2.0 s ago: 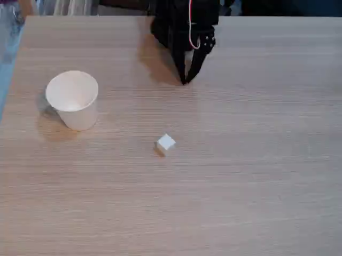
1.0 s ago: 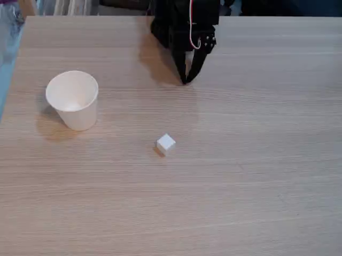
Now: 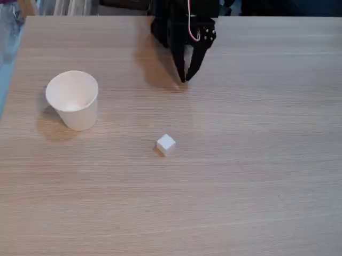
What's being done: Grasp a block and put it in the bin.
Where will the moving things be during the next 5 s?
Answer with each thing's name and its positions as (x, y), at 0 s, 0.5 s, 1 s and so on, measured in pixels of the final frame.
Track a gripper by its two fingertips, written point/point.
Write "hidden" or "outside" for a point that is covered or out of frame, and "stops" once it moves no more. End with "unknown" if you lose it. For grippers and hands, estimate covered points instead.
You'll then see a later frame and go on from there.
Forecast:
gripper: (186, 82)/(186, 82) (191, 76)/(192, 76) (186, 90)/(192, 91) (180, 102)/(199, 107) (180, 114)/(205, 121) (170, 125)/(194, 133) (169, 131)/(194, 141) (162, 137)/(185, 148) (155, 136)/(177, 149) (160, 132)/(181, 145) (161, 136)/(182, 148)

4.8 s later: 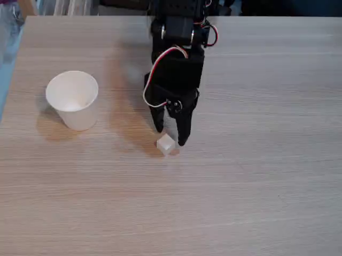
white cube: (166, 145) (166, 145) (166, 145) (165, 144) (161, 140) (153, 125) (134, 108) (104, 99) (76, 92) (66, 80) (73, 92)
gripper: (161, 133)/(181, 146) (161, 137)/(181, 150) (160, 141)/(180, 153) (158, 143)/(174, 152) (158, 143)/(169, 148) (149, 134)/(160, 139) (129, 106)/(140, 111) (102, 102)/(113, 107) (73, 95)/(82, 101) (63, 82)/(71, 90) (66, 80)/(77, 90)

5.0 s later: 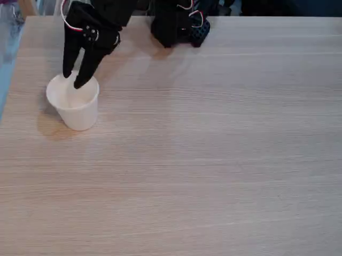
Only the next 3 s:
white cube: (73, 92) (77, 98) (80, 104) stops
gripper: (66, 80)/(77, 90) (65, 78)/(78, 90) (108, 90)/(109, 91) (162, 87)/(162, 87) (172, 85)/(172, 85) (179, 85)/(179, 85) (186, 84)/(186, 84)

